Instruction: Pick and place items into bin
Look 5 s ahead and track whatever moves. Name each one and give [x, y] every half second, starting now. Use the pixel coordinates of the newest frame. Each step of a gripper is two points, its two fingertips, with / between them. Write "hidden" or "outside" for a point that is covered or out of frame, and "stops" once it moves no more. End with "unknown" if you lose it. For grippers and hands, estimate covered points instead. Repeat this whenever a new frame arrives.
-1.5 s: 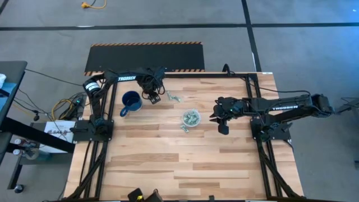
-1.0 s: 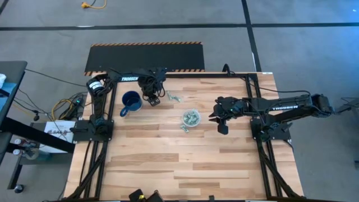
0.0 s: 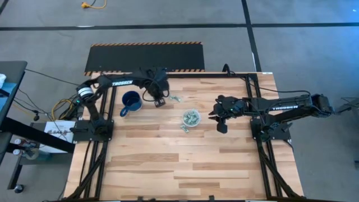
robot's left gripper: [160, 98]/[160, 98] [189, 111]/[189, 111] [189, 112]/[189, 112] [189, 114]/[189, 114] [188, 109]/[188, 114] [181, 98]/[181, 103] [169, 88]/[173, 89] [167, 92]/[171, 93] [168, 94]/[172, 95] [167, 95]/[171, 96] [169, 93]/[169, 93]

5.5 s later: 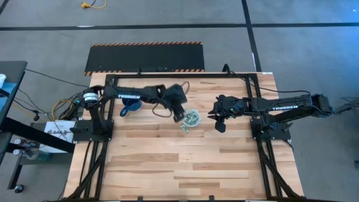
robot's left gripper: [184, 110]/[184, 110] [189, 115]/[189, 115] [188, 117]/[188, 117] [185, 112]/[185, 116] [171, 94]/[171, 99] [173, 90]/[172, 95] [177, 92]/[175, 98] [176, 94]/[174, 100] stops
robot's right gripper: [208, 117]/[208, 114] [208, 117]/[208, 114] [208, 117]/[208, 114] [208, 117]/[208, 114] [208, 117]/[208, 114] [206, 113]/[207, 110] [205, 107]/[206, 105] stops

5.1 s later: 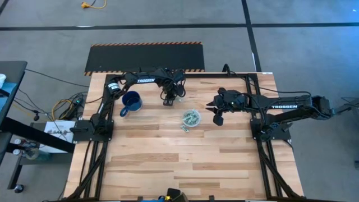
green wrapped candy: [178, 99] hidden hidden hidden hidden hidden hidden hidden hidden [193, 117] [193, 117]
robot's left gripper: [174, 96]/[173, 99] [174, 97]/[174, 97] [173, 97]/[173, 97] [184, 105]/[184, 105] [190, 116]/[190, 116] [189, 116]/[189, 116] [189, 116]/[189, 116] [188, 114]/[187, 118] [185, 111]/[184, 116] [175, 113]/[174, 117] [177, 105]/[176, 110]
robot's right gripper: [206, 108]/[206, 105] [206, 108]/[206, 105] [206, 108]/[207, 106] [207, 109]/[208, 107] [207, 109]/[208, 107] [208, 110]/[208, 107] [208, 110]/[208, 107] [208, 110]/[208, 107] [208, 110]/[208, 107] [212, 123]/[212, 120] [212, 138]/[213, 135]

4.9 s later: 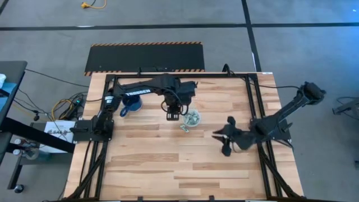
robot's left gripper: [175, 107]/[175, 111] [179, 106]/[179, 111] [175, 111]/[175, 116] [170, 113]/[170, 117] stops
robot's right gripper: [212, 135]/[212, 132] [205, 140]/[206, 137] [193, 137]/[194, 135] [186, 138]/[188, 135] [185, 137]/[188, 132] [187, 134]/[189, 130] [189, 132]/[192, 129] [186, 130]/[189, 125] [185, 131]/[187, 126] [183, 131]/[185, 128] [184, 130]/[184, 130]

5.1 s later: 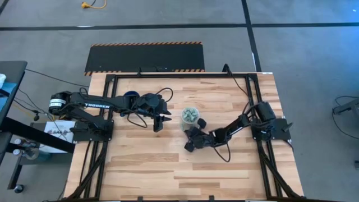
green wrapped candy: [183, 127] [187, 122] [190, 118] stops
robot's left gripper: [172, 114]/[172, 119] [171, 114]/[172, 118] [171, 114]/[172, 118] [172, 114]/[172, 118] [172, 114]/[172, 118] [172, 114]/[172, 118] [174, 111]/[174, 115] [179, 99]/[179, 102] [149, 95]/[149, 95] [117, 93]/[117, 93] [100, 90]/[100, 90]
robot's right gripper: [184, 131]/[184, 131] [185, 140]/[185, 140] [193, 120]/[193, 120] [194, 115]/[194, 115] [194, 115]/[194, 114] [194, 115]/[195, 112] [198, 112]/[199, 109] [203, 108]/[203, 107] [220, 100]/[220, 100] [239, 95]/[239, 95] [252, 92]/[252, 92]

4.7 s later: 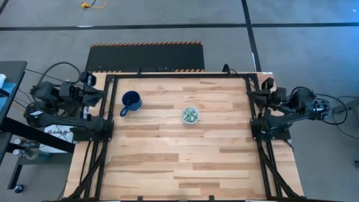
robot's left gripper: [109, 92]/[109, 92] [92, 89]/[92, 89] [80, 87]/[80, 87] [94, 92]/[94, 92] [114, 103]/[114, 103] [122, 107]/[122, 107] [132, 110]/[132, 110] [140, 111]/[140, 111] stops
robot's right gripper: [245, 93]/[245, 93] [252, 93]/[252, 93] [252, 93]/[252, 93] [251, 93]/[251, 93] [246, 106]/[246, 106] [242, 109]/[242, 109] [229, 117]/[229, 117] [225, 121]/[225, 121] stops

